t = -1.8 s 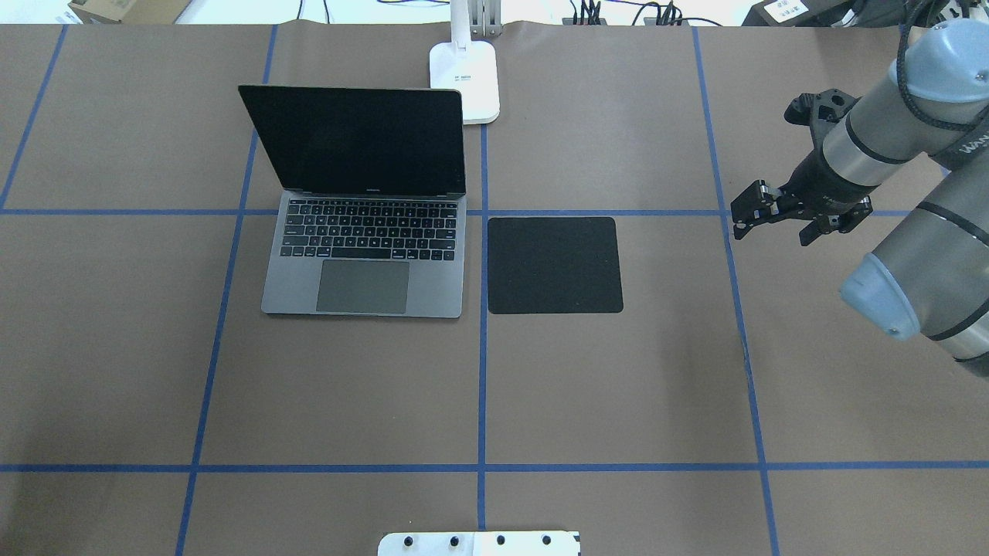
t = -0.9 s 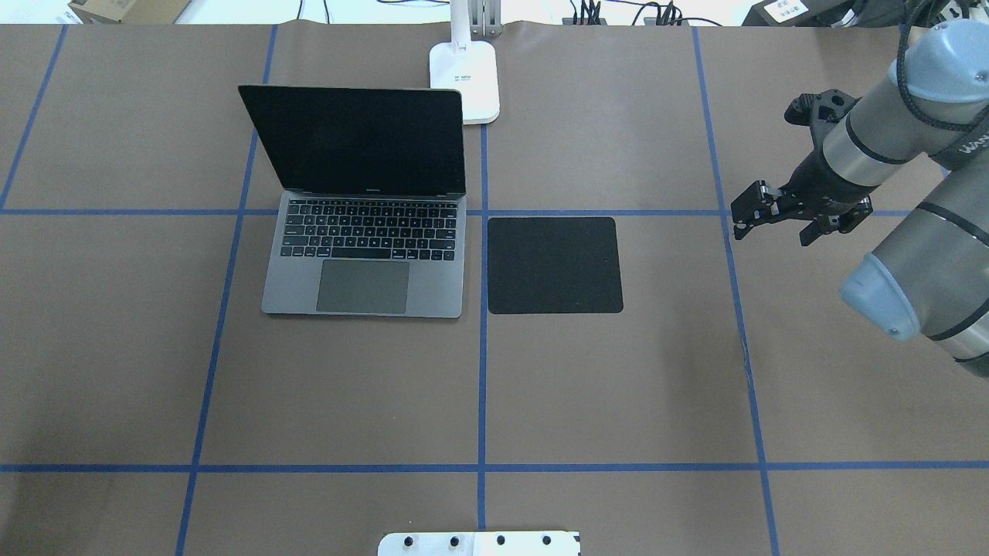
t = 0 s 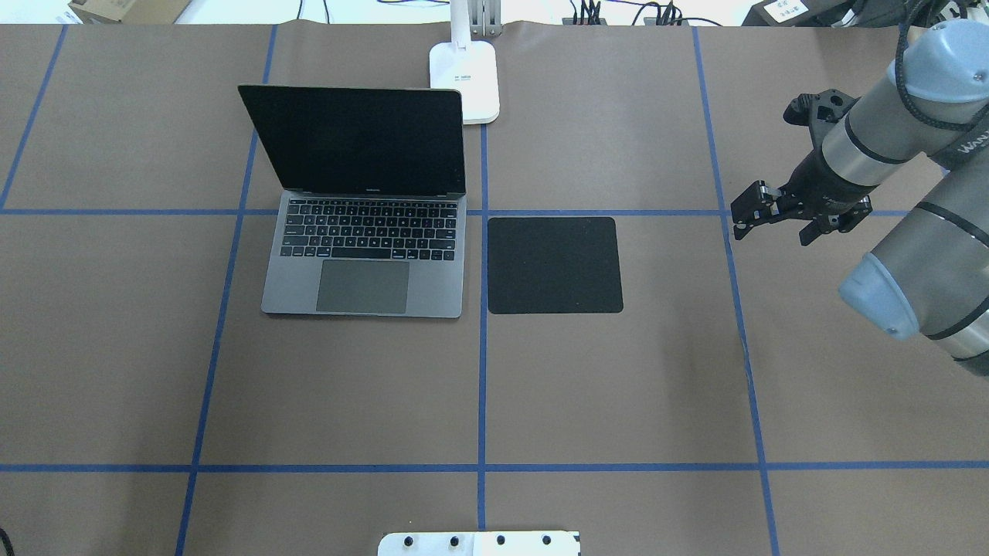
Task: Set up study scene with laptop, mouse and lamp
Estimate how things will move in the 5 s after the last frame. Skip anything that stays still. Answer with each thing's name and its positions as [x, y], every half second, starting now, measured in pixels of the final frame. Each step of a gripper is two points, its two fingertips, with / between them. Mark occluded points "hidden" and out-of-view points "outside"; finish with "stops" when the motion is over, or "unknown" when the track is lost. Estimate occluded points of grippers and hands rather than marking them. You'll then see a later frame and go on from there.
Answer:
white computer mouse: hidden hidden [306, 469] [405, 377] [493, 298] [540, 262] [542, 251] [542, 264] [541, 271] stops
robot's left gripper: outside outside [291, 475]/[336, 464] [396, 364]/[438, 354] [480, 300]/[519, 294] [523, 264]/[561, 262] [519, 251]/[555, 254] [519, 263]/[555, 268] [522, 273]/[558, 278] [516, 272]/[561, 278] [505, 248]/[560, 254]
robot's right gripper: [738, 235]/[799, 240] [745, 237]/[806, 243] [764, 239]/[826, 245] [786, 230]/[849, 238] stops

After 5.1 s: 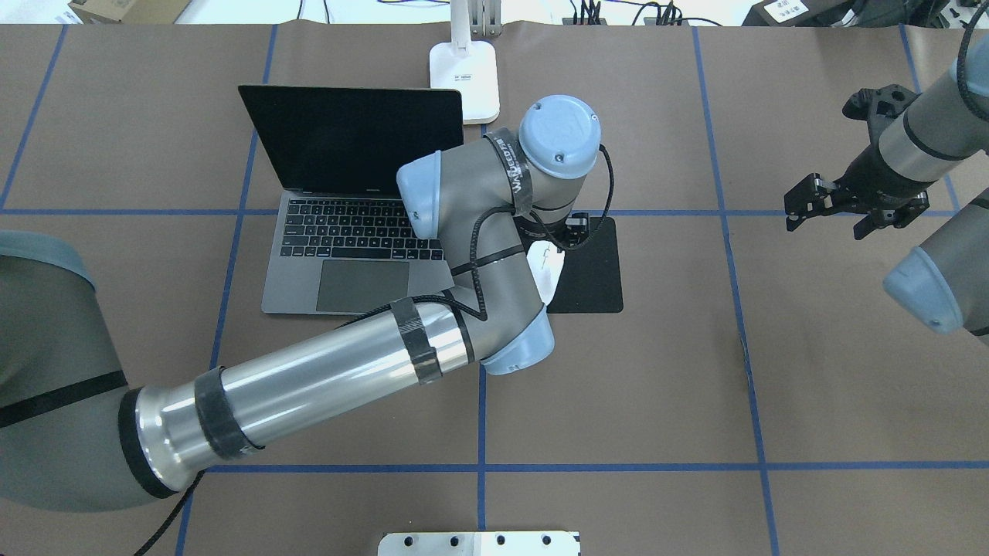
robot's left gripper: [495, 240]/[551, 246] [360, 241]/[421, 251] [95, 198]/[158, 221] outside outside outside outside outside outside stops
robot's right gripper: [791, 226]/[854, 234] [809, 211]/[872, 217] [913, 210]/[977, 211] outside outside outside outside outside outside outside outside

